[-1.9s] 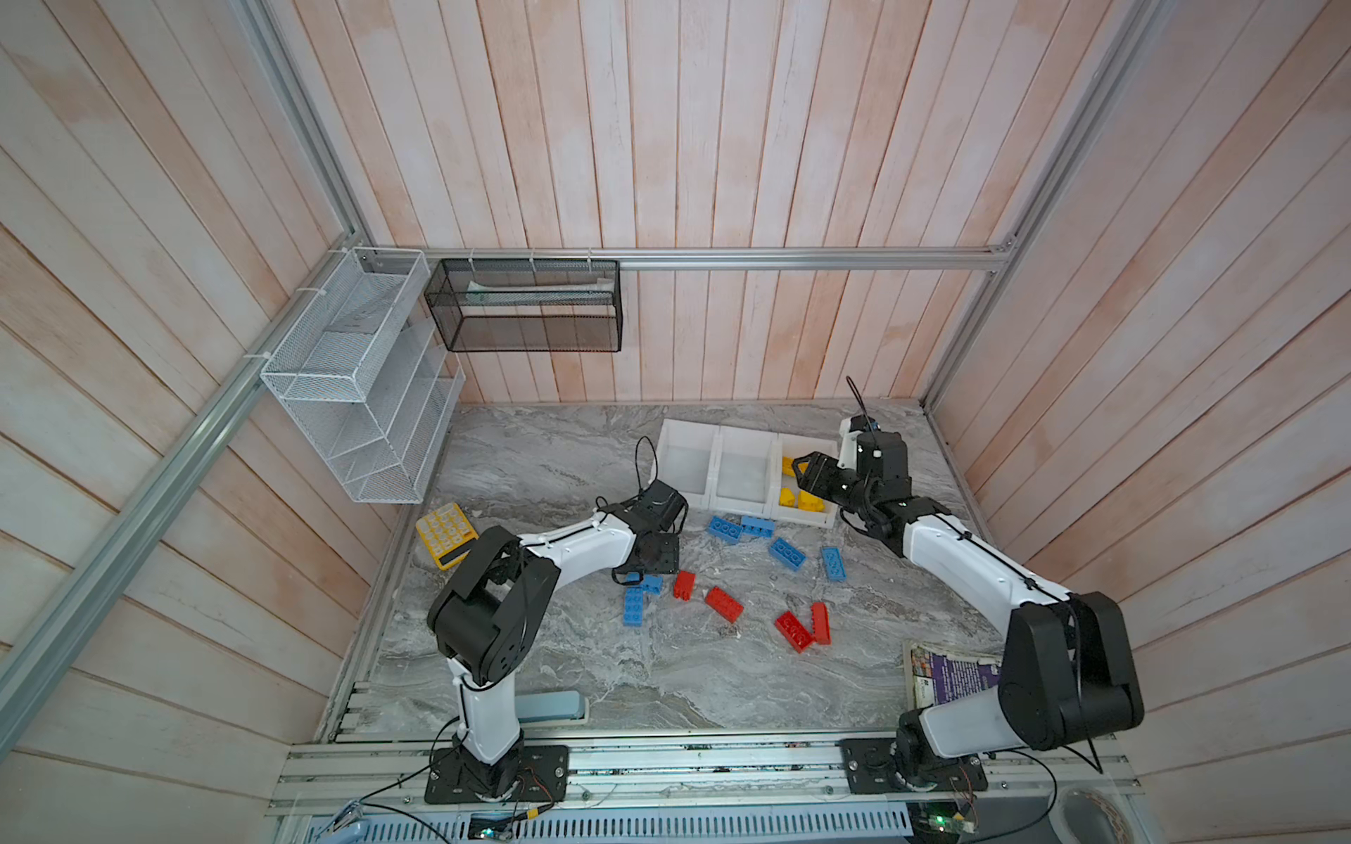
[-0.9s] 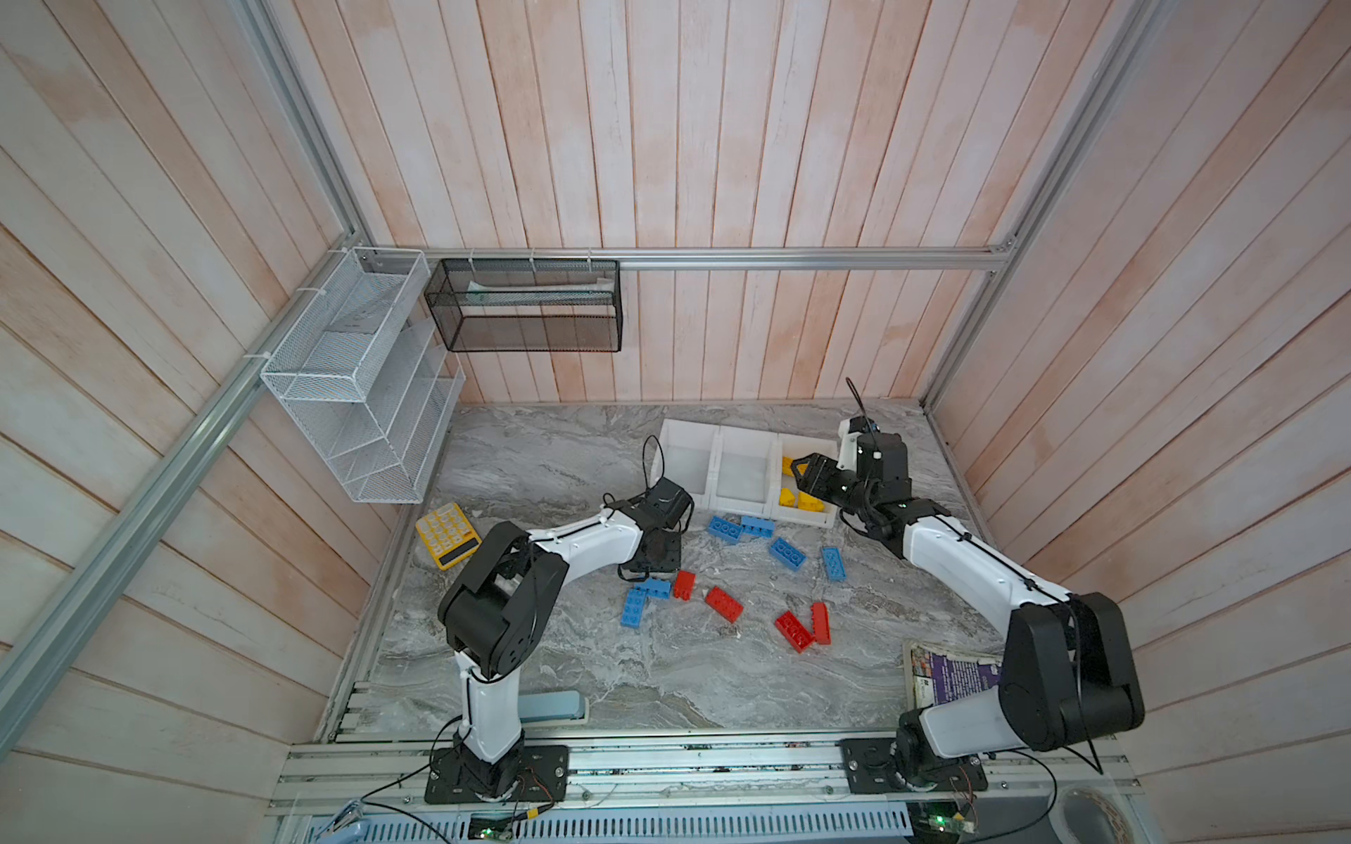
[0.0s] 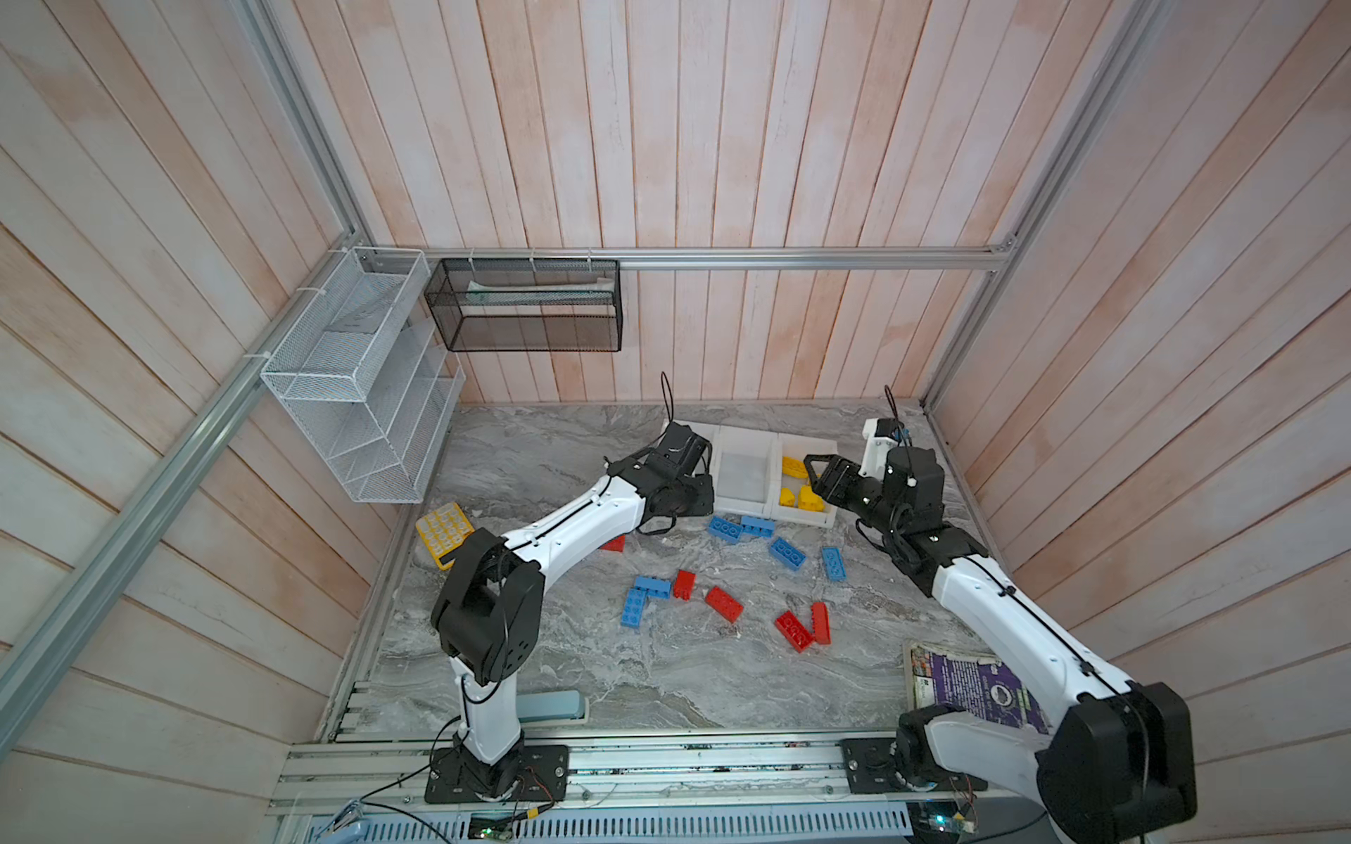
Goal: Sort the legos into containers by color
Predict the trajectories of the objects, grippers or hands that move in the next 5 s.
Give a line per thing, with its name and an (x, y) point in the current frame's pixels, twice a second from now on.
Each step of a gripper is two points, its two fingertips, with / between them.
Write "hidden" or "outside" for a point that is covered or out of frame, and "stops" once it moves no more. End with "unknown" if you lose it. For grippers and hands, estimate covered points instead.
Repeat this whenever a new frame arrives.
small yellow lego brick: hidden hidden hidden (804, 492) (800, 536) (800, 538) hidden hidden hidden hidden (794, 475)
left gripper: (690, 511)/(709, 511) (754, 475)/(770, 466) (781, 472)/(800, 460) (802, 471)/(823, 456) (743, 486)/(760, 456) (692, 532)/(706, 498) (668, 560)/(679, 524) (666, 568)/(677, 533) stops
right gripper: (804, 458)/(815, 490) (817, 458)/(827, 496) (822, 460)/(831, 501) (827, 464)/(836, 506) (799, 496)/(810, 533) (803, 517)/(804, 549) (800, 520)/(797, 549) (794, 518)/(792, 542) (789, 517)/(789, 538) (789, 480)/(789, 501) (785, 437)/(783, 462)

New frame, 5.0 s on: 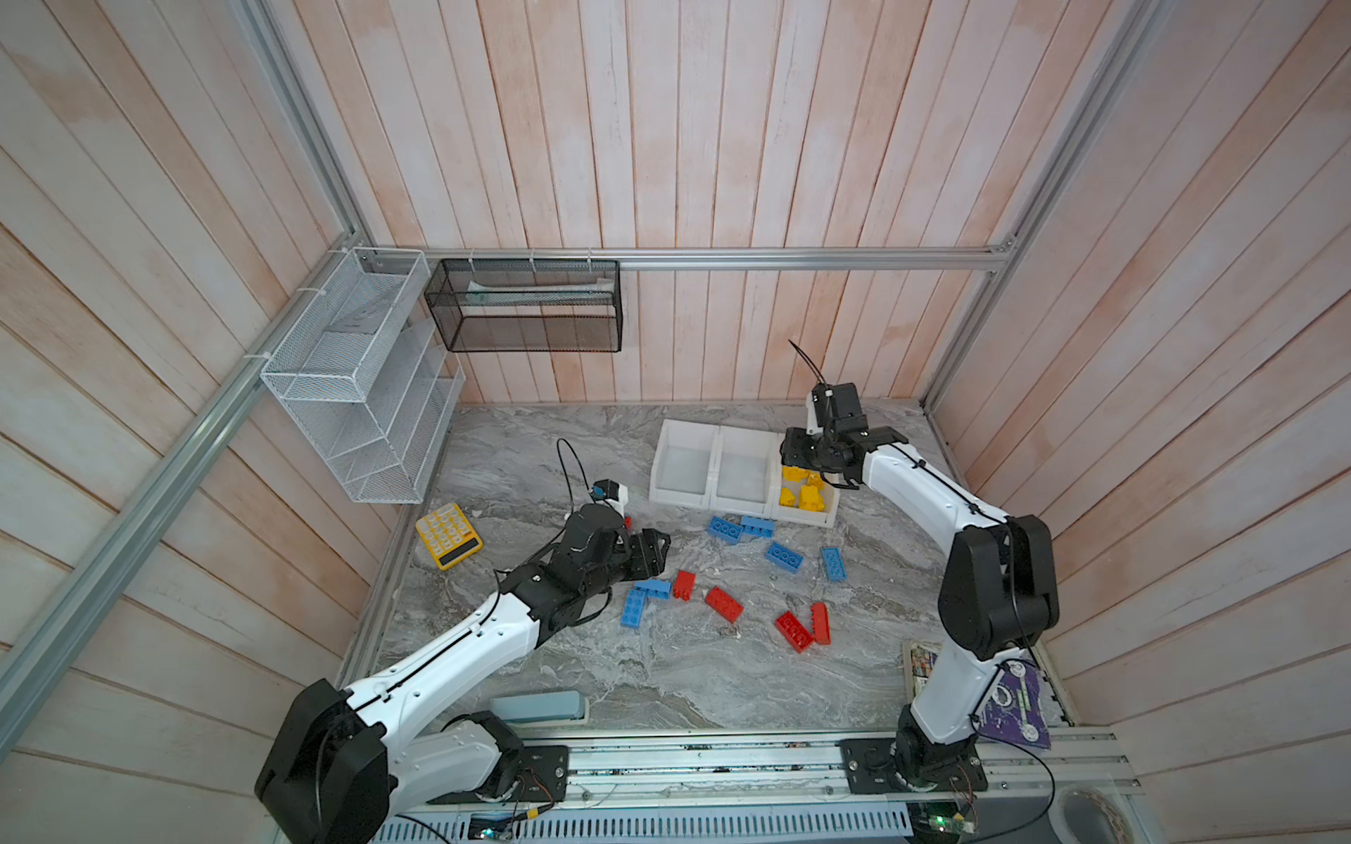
blue lego brick: (783, 557) (783, 557) hidden hidden hidden (736, 466) (743, 481) hidden hidden (743, 481) (743, 481)
left gripper: (661, 570)/(671, 536) (650, 580)/(661, 544) (642, 599)/(652, 563) (638, 601)/(648, 563) (632, 603)/(643, 565) (637, 598)/(645, 562) (641, 590)/(649, 553) (617, 599)/(626, 558) (592, 613)/(601, 568) (566, 627)/(576, 578) (578, 621)/(589, 575)
right gripper: (785, 437)/(783, 462) (768, 498)/(766, 525) (760, 540)/(760, 568) (756, 545)/(760, 570) (744, 514)/(750, 537) (725, 452)/(730, 475) (723, 459)/(727, 486) (688, 513)/(701, 538) (668, 547)/(683, 571) (648, 580)/(665, 603) (657, 556)/(674, 579)

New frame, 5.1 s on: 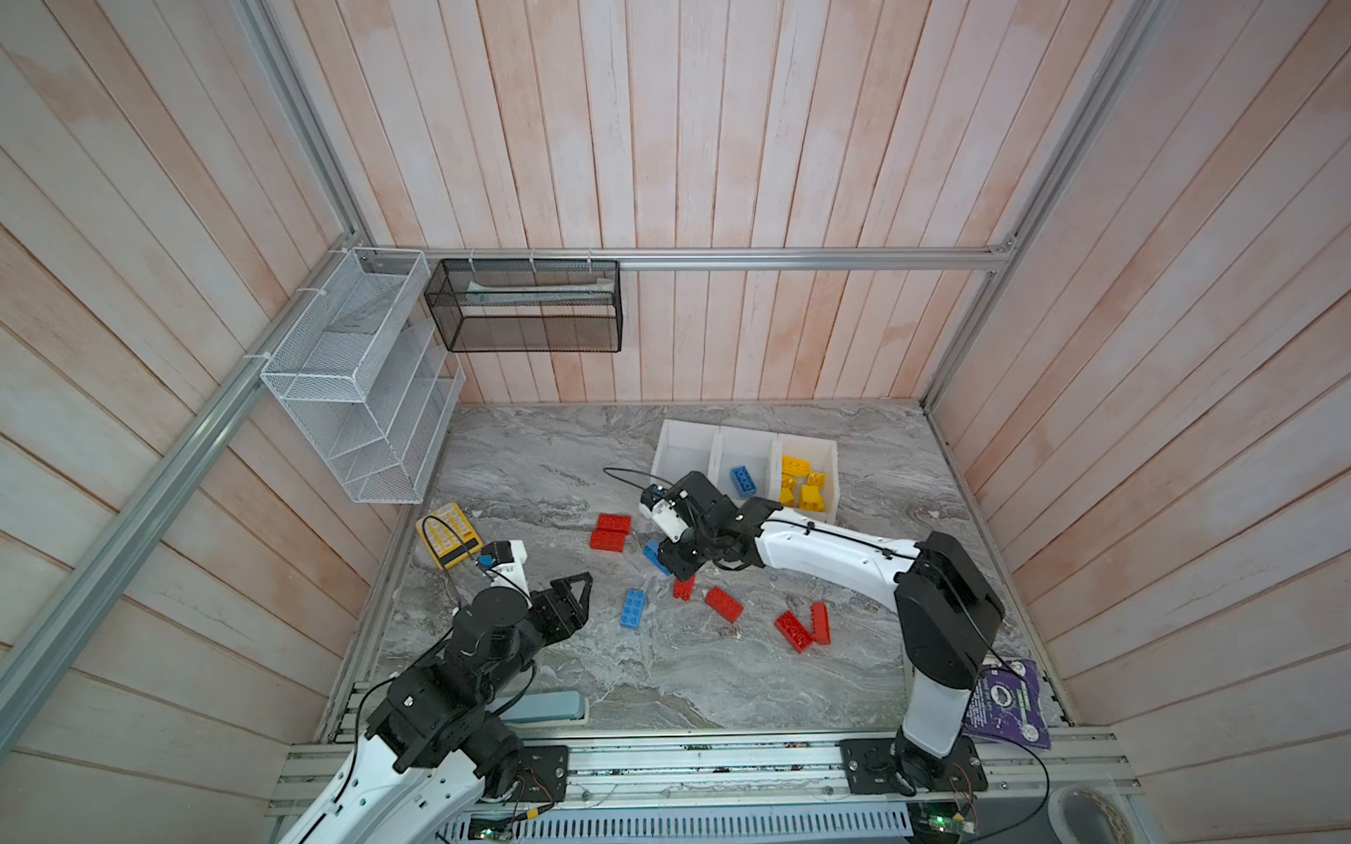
blue lego brick: (659, 557) (722, 468) (733, 460) (747, 463) (749, 464) (749, 464) (749, 464) hidden hidden (749, 464) (749, 464)
blue lego brick: (633, 608) (633, 608) (633, 608) hidden hidden hidden hidden hidden hidden (752, 479) hidden
left gripper: (581, 620)/(591, 574) (621, 618)/(627, 587) (629, 612)/(635, 582) (626, 619)/(648, 614) (623, 629)/(645, 629) (636, 609)/(657, 609) (687, 546)/(707, 544) (725, 494)/(746, 492) (730, 484)/(745, 467) (706, 509)/(715, 475) (640, 582)/(648, 546)
right gripper: (659, 551)/(675, 574) (726, 464)/(737, 487) (735, 452)/(741, 475) (747, 445)/(755, 471) (761, 477)/(773, 504) (769, 485)/(784, 516) (787, 498)/(801, 534) (802, 500)/(812, 538) (792, 498)/(804, 535) (759, 504)/(776, 537) (701, 525)/(716, 551)

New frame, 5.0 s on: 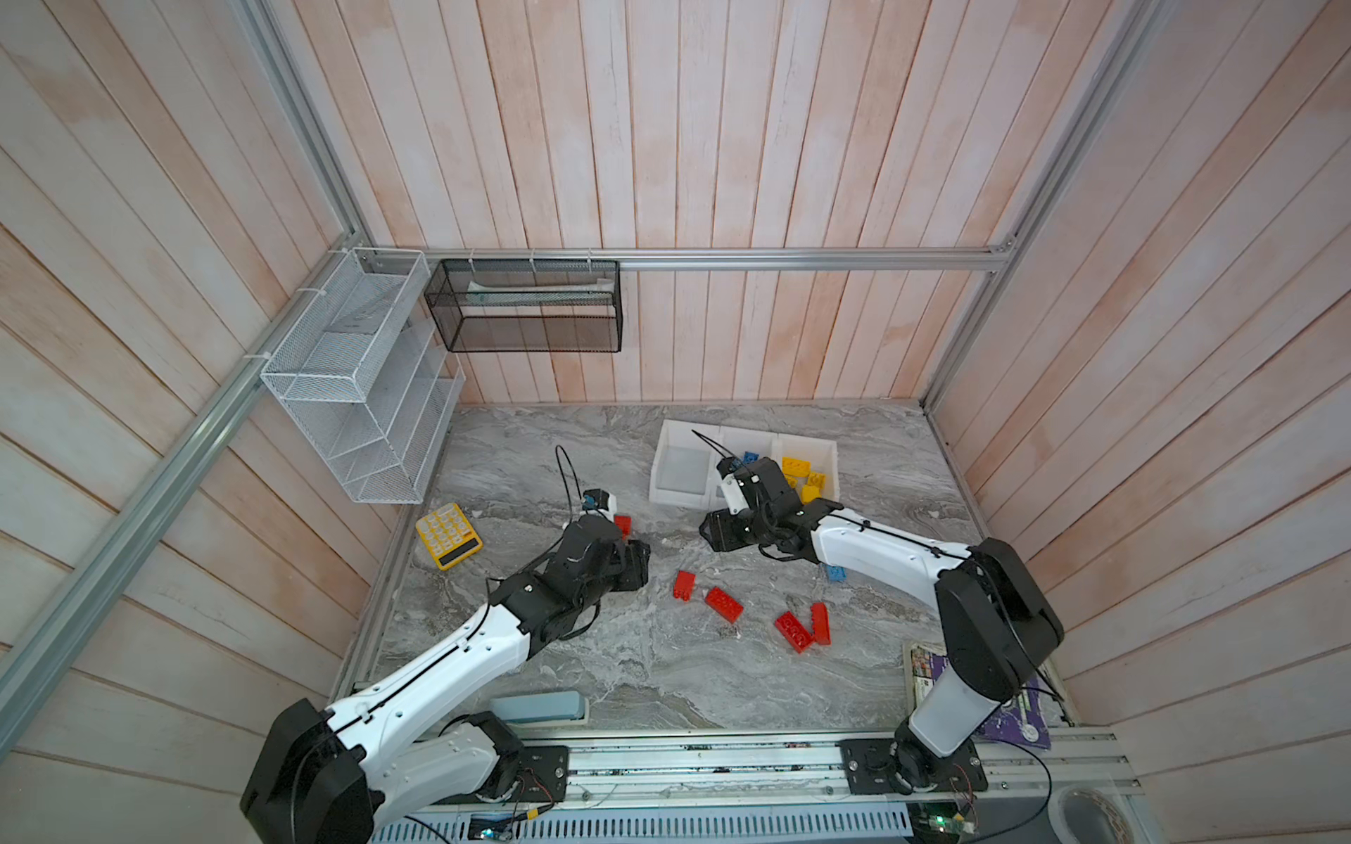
right gripper: (701, 525)/(716, 551) (700, 523)/(710, 548) (704, 531)/(715, 556) (699, 544)/(709, 567) (699, 541)/(709, 566) (704, 540)/(715, 565) (708, 538)/(719, 564) (712, 530)/(722, 556) (724, 502)/(732, 528) (736, 474)/(742, 501) (752, 453)/(757, 482)

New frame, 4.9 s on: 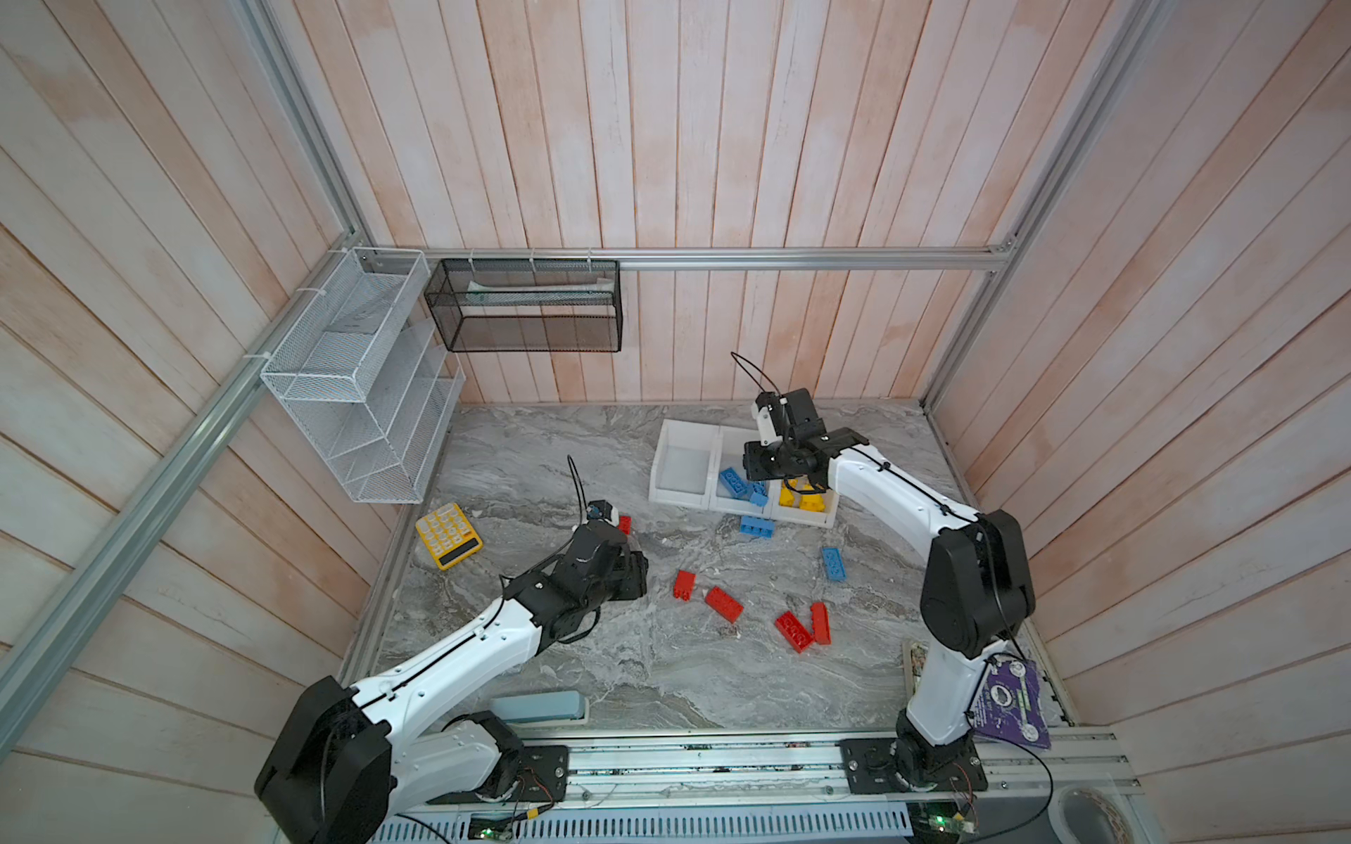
blue lego brick: (758, 525) (758, 525) hidden hidden hidden hidden (749, 494) stops
left gripper: (640, 593)/(646, 557) (701, 572)/(706, 534) (732, 560)/(745, 538) (755, 550)/(779, 549) (757, 549)/(777, 551) (747, 532)/(766, 534) (740, 494)/(759, 494) (732, 493)/(754, 491) (728, 530)/(738, 494) (695, 565)/(702, 525) (676, 591)/(682, 549)
right gripper: (745, 452)/(749, 479) (780, 460)/(790, 497) (799, 463)/(808, 503) (814, 464)/(821, 508) (819, 464)/(825, 509) (822, 466)/(829, 510) (828, 488)/(831, 524) (826, 515)/(826, 546) (823, 544)/(819, 571) (823, 555)/(821, 579) (805, 527)/(803, 550)

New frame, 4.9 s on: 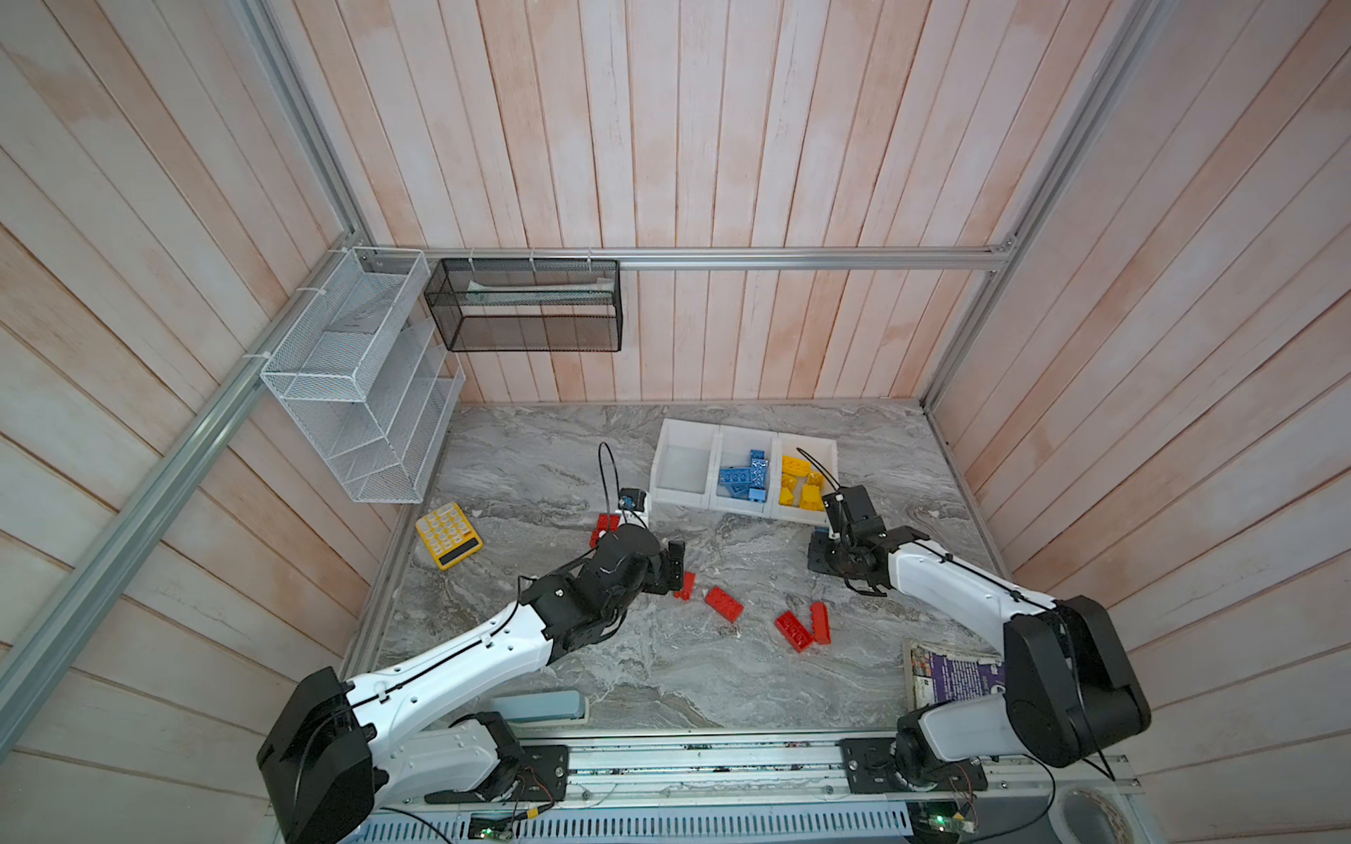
blue lego brick: hidden (773, 460) (754, 468) (741, 475) stops
short red lego brick: (684, 584) (684, 584) (684, 584) (684, 584) hidden hidden hidden (688, 479) stops
left gripper: (678, 587)/(684, 544) (667, 608)/(673, 568) (673, 620)/(682, 582) (684, 630)/(695, 594) (687, 618)/(702, 606) (686, 595)/(703, 595) (683, 542)/(702, 542) (680, 484)/(701, 482) (685, 476)/(694, 449) (648, 509)/(654, 471) (623, 532)/(629, 490)
right gripper: (813, 542)/(811, 565) (773, 466)/(775, 487) (762, 458)/(764, 483) (762, 456)/(765, 484) (777, 481)/(784, 509) (781, 493)/(790, 520) (780, 495)/(790, 522) (765, 503)/(778, 532) (738, 533)/(758, 563) (717, 584)/(735, 610) (708, 594)/(724, 618)

